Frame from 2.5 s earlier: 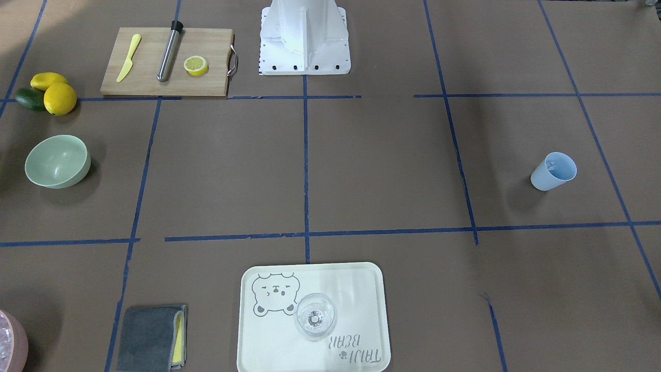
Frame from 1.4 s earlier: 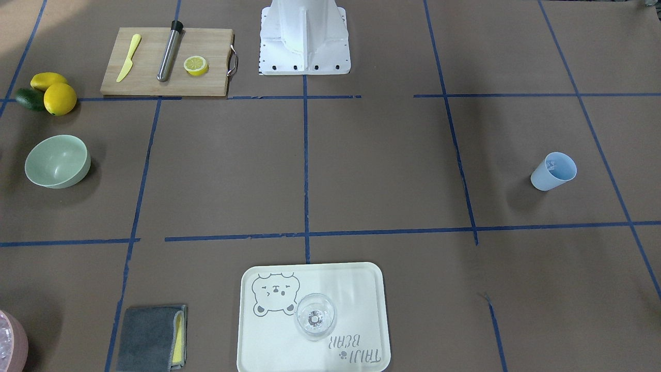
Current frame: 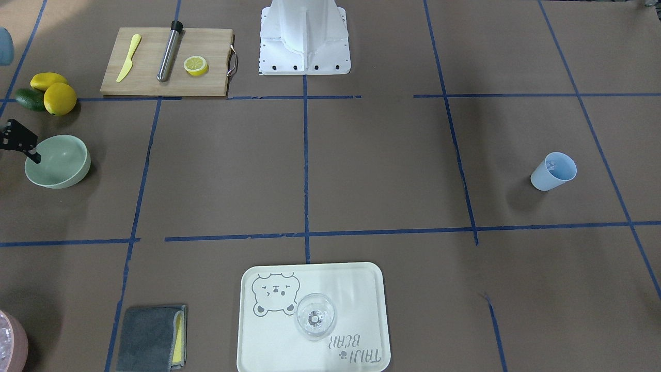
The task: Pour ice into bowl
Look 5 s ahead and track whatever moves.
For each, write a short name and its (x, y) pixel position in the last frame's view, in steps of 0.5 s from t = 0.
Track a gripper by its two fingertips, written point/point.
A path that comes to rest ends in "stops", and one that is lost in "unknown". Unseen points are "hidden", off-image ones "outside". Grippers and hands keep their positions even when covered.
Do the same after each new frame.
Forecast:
green bowl: (58, 161) (58, 161) (76, 157) (97, 153) (131, 149) (225, 147) (319, 146) (374, 149) (382, 156) stops
robot's right gripper: (38, 162)/outside (48, 171)/(11, 181) (40, 173)/(26, 177) (43, 171)/(42, 172) (108, 160)/(106, 161) (213, 147)/(212, 147) (311, 138)/(310, 138) (358, 161)/(357, 161) (371, 161)/(354, 162) (362, 165)/(322, 168) (216, 187)/(170, 200)

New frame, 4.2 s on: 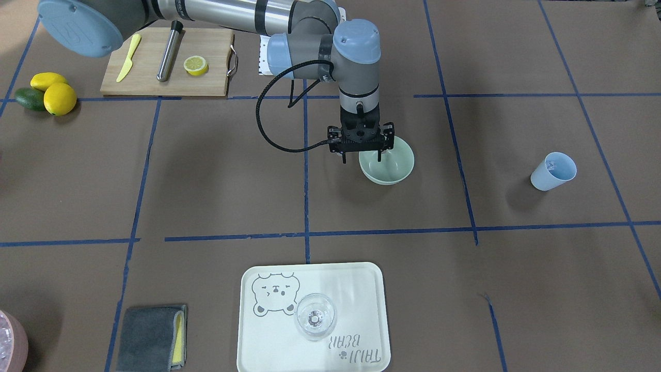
robot's left gripper: outside outside outside outside outside outside/(638, 142) (624, 143)/(585, 133) (581, 144)/(547, 136) (579, 149)/(546, 145) (577, 159)/(544, 156) (572, 170)/(538, 167)
robot's right gripper: (376, 160)/(345, 162) (316, 176)/(274, 183) (118, 192)/(69, 210) outside outside outside outside stops

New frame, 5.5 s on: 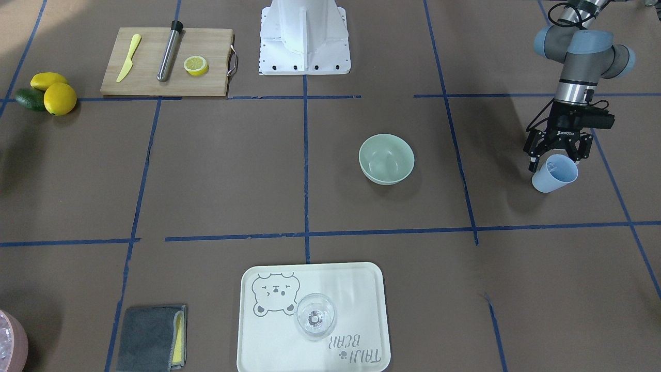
light blue cup: (556, 173) (556, 173) (556, 174) (553, 172) (544, 170) (531, 169) (501, 173) (471, 178) (447, 178) (434, 170) (427, 165)
ice cubes: (553, 169) (553, 170) (553, 170) (551, 170) (543, 168) (531, 166) (500, 170) (468, 175) (448, 178) hidden hidden
robot's left gripper: (566, 175)/(533, 172) (567, 180)/(534, 178) (565, 182)/(534, 180) (560, 183)/(535, 181) (556, 179)/(528, 173) (545, 182)/(514, 173) (546, 190)/(513, 184) (514, 192)/(481, 189) (458, 186)/(432, 185) (440, 173)/(424, 177) (437, 165)/(431, 173)

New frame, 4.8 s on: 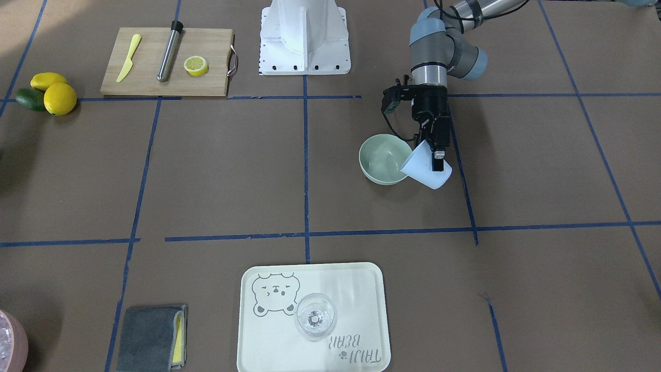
light blue cup: (427, 166) (427, 164) (428, 161) (423, 156) (421, 154) (422, 151) (425, 142) (426, 134) (425, 128) (436, 126) (482, 138)
robot's left gripper: (439, 168)/(428, 174) (436, 163)/(434, 171) (434, 161)/(439, 169) (426, 155)/(434, 163) (424, 153)/(433, 161) (425, 152)/(433, 160) (434, 137)/(433, 150) (442, 135)/(419, 144) (435, 130)/(402, 127) (442, 136)/(411, 129) (492, 151)/(464, 144)

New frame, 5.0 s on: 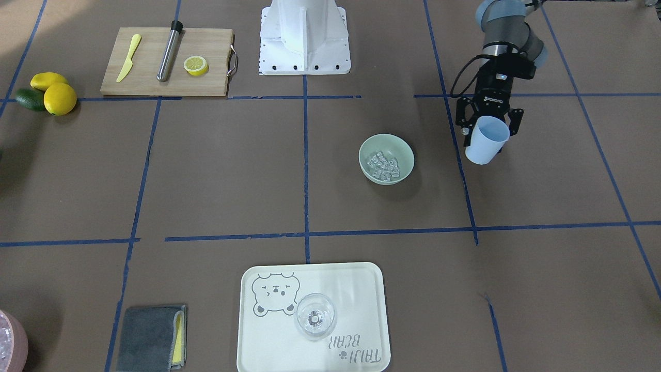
light blue cup: (486, 139) (521, 150) (552, 160) stops
robot's left gripper: (499, 151)/(471, 146) (553, 163)/(527, 161) (560, 170)/(535, 169) (558, 170)/(533, 170) (563, 168)/(529, 167) (566, 166)/(532, 165) (581, 165)/(544, 164) (632, 166)/(585, 164) outside outside outside
robot's right gripper: outside outside outside outside outside outside outside outside outside outside (15, 132)/outside

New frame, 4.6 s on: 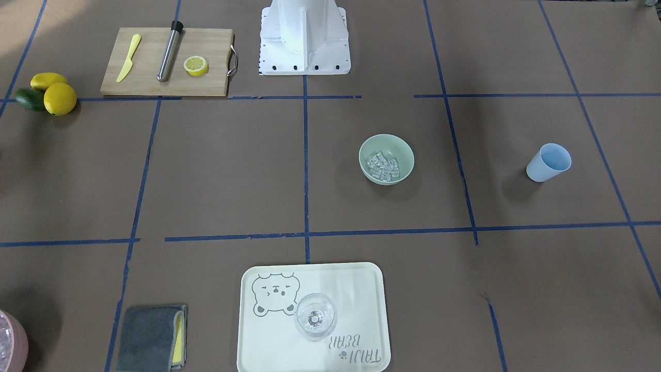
green bowl: (386, 159) (386, 159) (386, 159) (386, 159) (386, 159) (387, 159) (390, 160) (392, 160) (353, 168) (272, 173) (162, 174)
ice cubes: (383, 166) (383, 166) (383, 166) (383, 166) (383, 166) (384, 167) (386, 167) (388, 167) (351, 175) (274, 179) (167, 180)
robot's right gripper: outside (56, 134)/(5, 155) (214, 127)/(169, 143) (329, 132)/(287, 141) (383, 166)/(345, 171) (382, 163)/(349, 167) (372, 164)/(354, 167) (366, 163)/(364, 163) (343, 171)/(341, 171) (224, 184)/(222, 185) (73, 205)/(71, 206)

